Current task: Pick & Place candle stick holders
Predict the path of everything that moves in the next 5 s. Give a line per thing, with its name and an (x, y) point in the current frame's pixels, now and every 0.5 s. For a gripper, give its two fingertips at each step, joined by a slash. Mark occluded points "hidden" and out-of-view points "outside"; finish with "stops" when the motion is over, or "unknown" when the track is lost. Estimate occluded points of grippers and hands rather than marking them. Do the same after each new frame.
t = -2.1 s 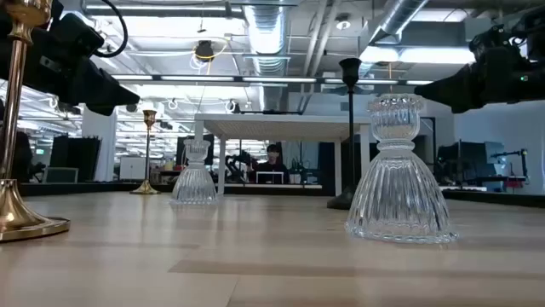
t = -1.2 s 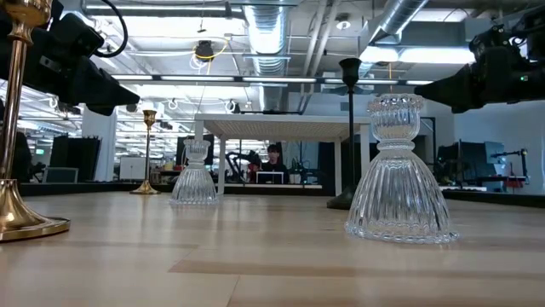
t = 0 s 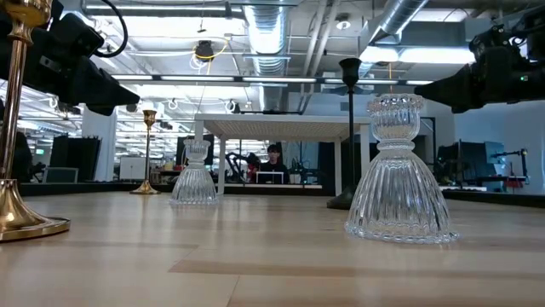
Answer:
robot's left gripper: (137, 102)/(137, 102) (137, 102)/(137, 102) (138, 102)/(137, 101) (139, 99)/(138, 99) (139, 98)/(139, 97) (140, 96)/(139, 96) (142, 89)/(142, 89) (142, 89)/(142, 88) (151, 86)/(151, 86) (177, 73)/(177, 73) (189, 79)/(189, 79)
robot's right gripper: (415, 92)/(415, 92) (415, 92)/(415, 92) (415, 92)/(415, 92) (415, 92)/(415, 92) (415, 92)/(415, 92) (415, 92)/(415, 92) (415, 92)/(415, 92) (415, 92)/(415, 92) (415, 82)/(415, 82) (412, 65)/(412, 65) (406, 89)/(406, 89)

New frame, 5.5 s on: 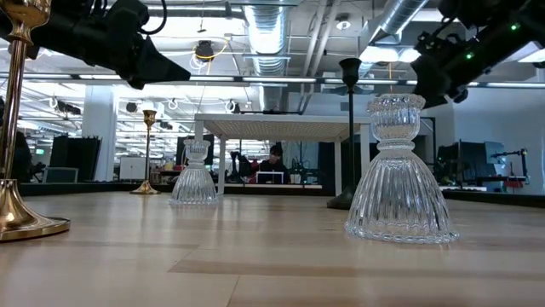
robot's right gripper: (400, 113)/(400, 113) (403, 133)/(403, 133) (398, 135)/(398, 135) (394, 139)/(397, 140) (388, 135)/(399, 136) (377, 147)/(392, 147) (375, 153)/(386, 153) (379, 155)/(387, 154) (375, 167)/(388, 167) (373, 160)/(386, 159) (377, 158)/(383, 158)

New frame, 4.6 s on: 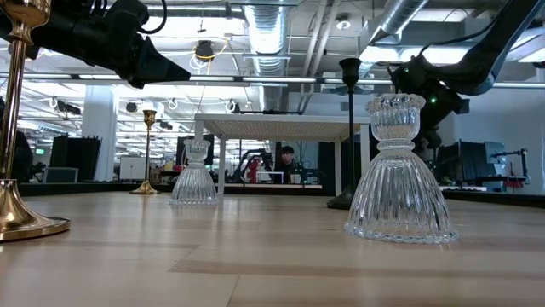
robot's right gripper: (374, 159)/(387, 158) (376, 158)/(380, 158) (385, 156)/(387, 156) (413, 161)/(413, 160) (412, 171)/(412, 171) (403, 146)/(403, 146) (397, 145)/(402, 147) (384, 131)/(398, 138) (378, 149)/(393, 152) (377, 153)/(385, 155) (384, 147)/(385, 147)

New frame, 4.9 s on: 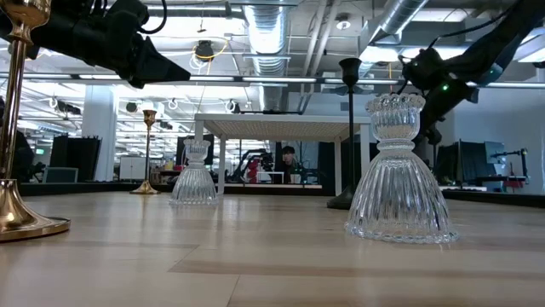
black candlestick holder: hidden hidden (363, 78) (329, 90) (325, 92) stops
robot's right gripper: (381, 151)/(382, 151) (395, 112)/(395, 112) (357, 57)/(357, 57) (321, 85)/(321, 85) (319, 90)/(319, 90) (319, 90)/(319, 90) (314, 95)/(314, 95) (314, 94)/(316, 95) (314, 95)/(320, 99) (331, 71)/(338, 77) (382, 50)/(383, 53)

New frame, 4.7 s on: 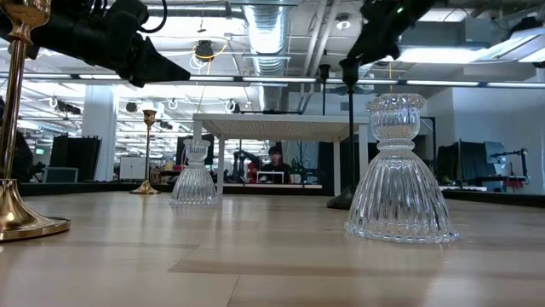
robot's left gripper: (189, 77)/(189, 77) (189, 77)/(189, 77) (189, 77)/(189, 77) (189, 77)/(189, 77) (189, 77)/(189, 77) (177, 61)/(177, 61) (141, 84)/(142, 84) (133, 114)/(133, 114) (137, 108)/(137, 109) (138, 130)/(139, 130) (135, 146)/(135, 146)
robot's right gripper: (348, 58)/(354, 64) (392, 46)/(392, 46) (389, 64)/(389, 64) (378, 78)/(378, 78) (380, 95)/(380, 95) (385, 99)/(385, 99) stops

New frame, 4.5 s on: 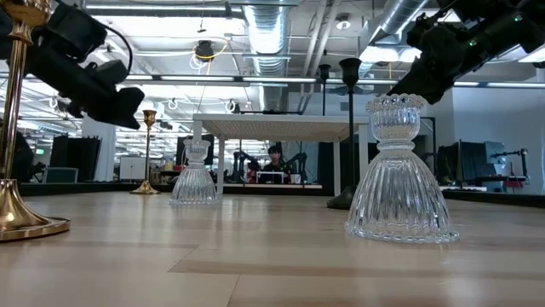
robot's left gripper: (138, 130)/(139, 130) (135, 146)/(135, 146) (135, 146)/(136, 146) (137, 143)/(139, 143) (143, 141)/(154, 139) (144, 141)/(156, 139) (145, 140)/(156, 138) (146, 139)/(158, 136) (148, 140)/(161, 140) (153, 140)/(156, 140) (154, 140)/(155, 140)

